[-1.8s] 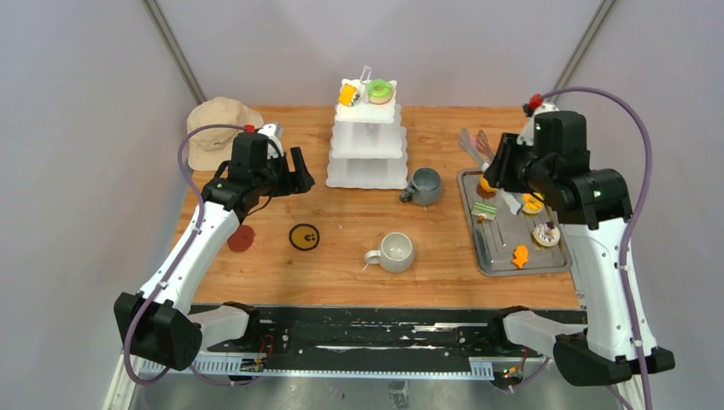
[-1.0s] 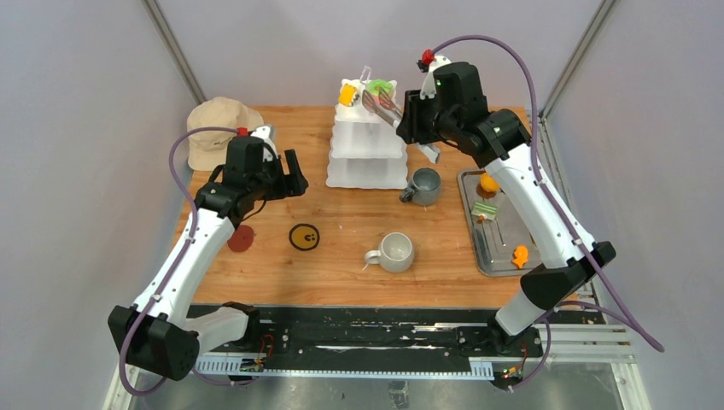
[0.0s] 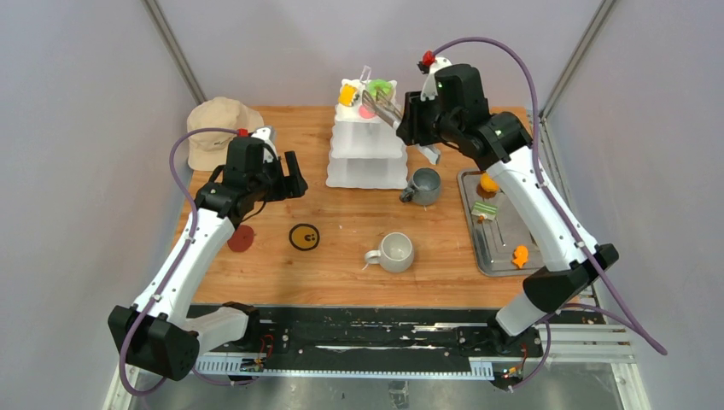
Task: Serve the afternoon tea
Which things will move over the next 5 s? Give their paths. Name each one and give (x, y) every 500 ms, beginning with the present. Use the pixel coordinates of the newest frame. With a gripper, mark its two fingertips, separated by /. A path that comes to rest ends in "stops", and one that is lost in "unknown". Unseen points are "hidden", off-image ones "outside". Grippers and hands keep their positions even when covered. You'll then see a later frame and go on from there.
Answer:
metal tongs: (402, 125) (485, 172) (494, 213) (492, 222) (491, 222) (491, 215) (498, 211) (510, 214) stops
robot's right gripper: (399, 131)/(410, 129) (484, 170)/(494, 170) (495, 223)/(503, 224) (485, 225)/(493, 226) (490, 226)/(498, 227) (488, 210)/(496, 211) (503, 208)/(513, 210) (506, 215)/(517, 221) (501, 214)/(508, 220) (504, 215)/(510, 220) (508, 215)/(513, 220)

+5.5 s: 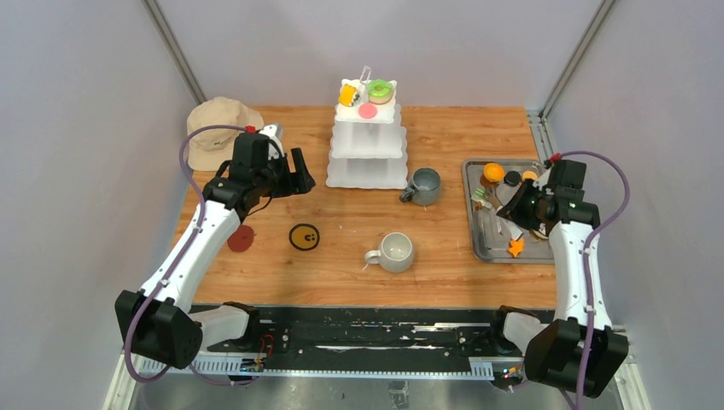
metal tongs: (503, 216) (496, 216) (500, 206) (520, 204) (511, 212) (504, 215) (498, 215) (494, 216) (496, 214) (499, 211) (500, 209)
robot's right gripper: (499, 214)/(503, 216) (491, 216)/(495, 218) (498, 207)/(503, 209) (516, 205)/(521, 208) (506, 211)/(510, 214) (502, 219)/(509, 223) (493, 217)/(506, 223) (485, 214)/(498, 219) (497, 219)/(509, 224) stops

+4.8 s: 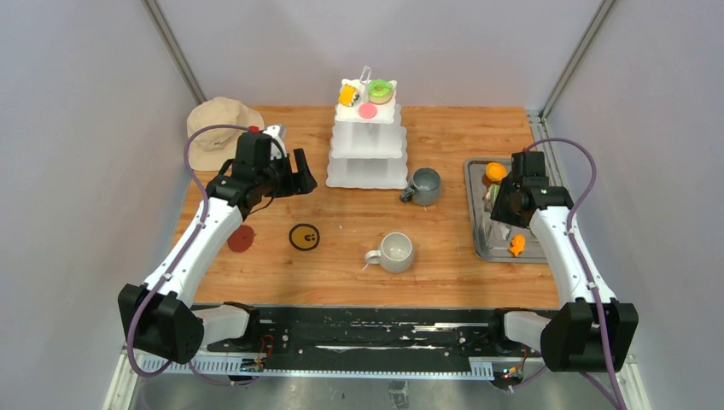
metal tongs: (499, 211) (501, 206) (459, 162) (434, 148) (413, 139) (414, 139) (446, 151) (515, 196) (519, 192) (512, 191) (510, 191)
green striped cake slice: (493, 196) (495, 187) (439, 137) (412, 126) (390, 122) stops
robot's right gripper: (497, 218)/(507, 221) (499, 213)/(509, 215) (462, 169)/(472, 169) (422, 149)/(431, 149) (408, 144)/(416, 144) (405, 144)/(417, 143) (440, 153)/(448, 152) (510, 202)/(518, 205) (517, 191)/(524, 196) (508, 190)/(516, 196) (506, 192)/(509, 195)

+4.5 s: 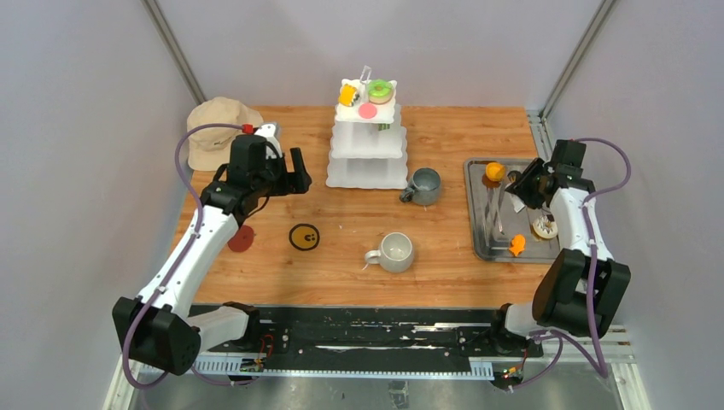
metal tongs: (511, 191) (509, 190) (511, 186) (453, 186) (403, 173) (384, 158) (372, 151) (370, 148) (371, 151) (376, 156) (416, 187)
round orange cupcake: (496, 172) (498, 171) (495, 155) (414, 157) (361, 146) (348, 129) (344, 120) stops
robot's right gripper: (508, 190)/(515, 196) (506, 192)/(510, 195) (515, 186)/(518, 190) (451, 191)/(455, 192) (397, 181)/(401, 182) (381, 157)/(384, 159) (368, 151)/(371, 155) (365, 149)/(368, 153) (366, 151)/(371, 157) (371, 155)/(376, 162) (405, 186)/(411, 190)

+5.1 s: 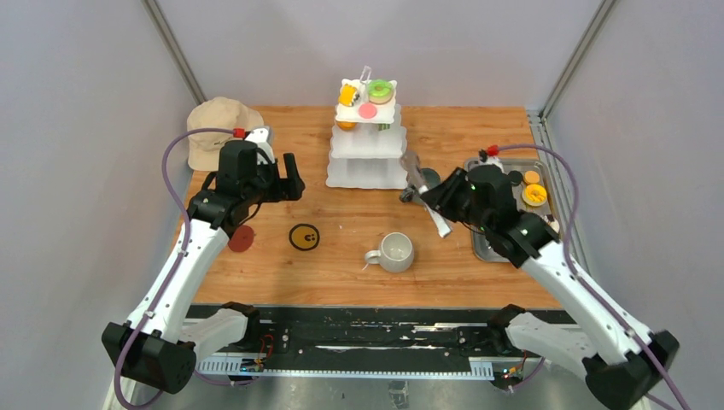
metal tongs: (425, 194) (510, 227) (514, 245) (508, 247) (502, 245) (504, 245) (504, 248) (500, 250) (496, 251) (495, 251) (498, 246)
orange fish-shaped pastry: hidden (517, 246) (516, 245) (511, 243) (496, 240) (491, 242) (491, 243) (489, 243) stops
robot's left gripper: (273, 185)/(304, 184) (282, 184)/(311, 182) (285, 187)/(314, 185) stops
robot's right gripper: (424, 195)/(430, 198) (515, 231)/(523, 236) (515, 244)/(528, 254) (510, 247)/(520, 254) (498, 245)/(508, 252) (498, 247)/(510, 254) (499, 249)/(512, 257) (497, 252)/(509, 257) (497, 253)/(510, 257) (491, 252)/(505, 256) (496, 248)/(508, 251)

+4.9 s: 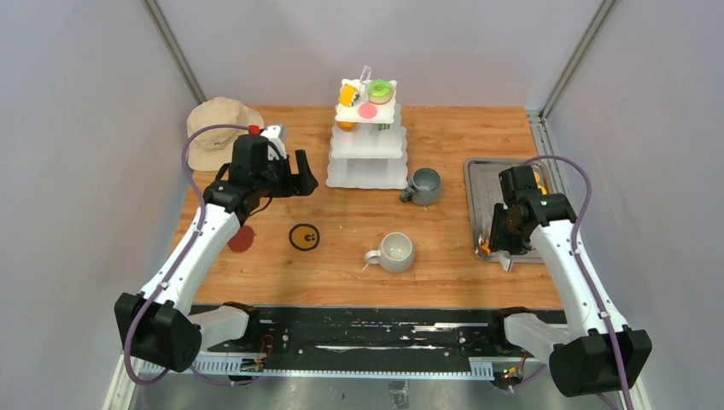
metal tongs: (496, 249) (516, 228) (508, 197) (444, 163) (410, 150) (392, 153) (409, 162) (429, 172) (482, 195) (540, 219) (536, 234)
orange fish-shaped pastry: (485, 246) hidden (489, 170) (425, 146) (389, 137) (370, 139) (365, 140) stops
robot's right gripper: (495, 250)/(506, 252) (513, 227)/(525, 230) (509, 205)/(520, 208) (439, 165)/(449, 165) (404, 153)/(414, 154) (386, 154)/(395, 156) (383, 154)/(395, 156) (423, 172)/(431, 174) (522, 214)/(530, 217) (549, 223)/(557, 227) (540, 227)/(547, 231)

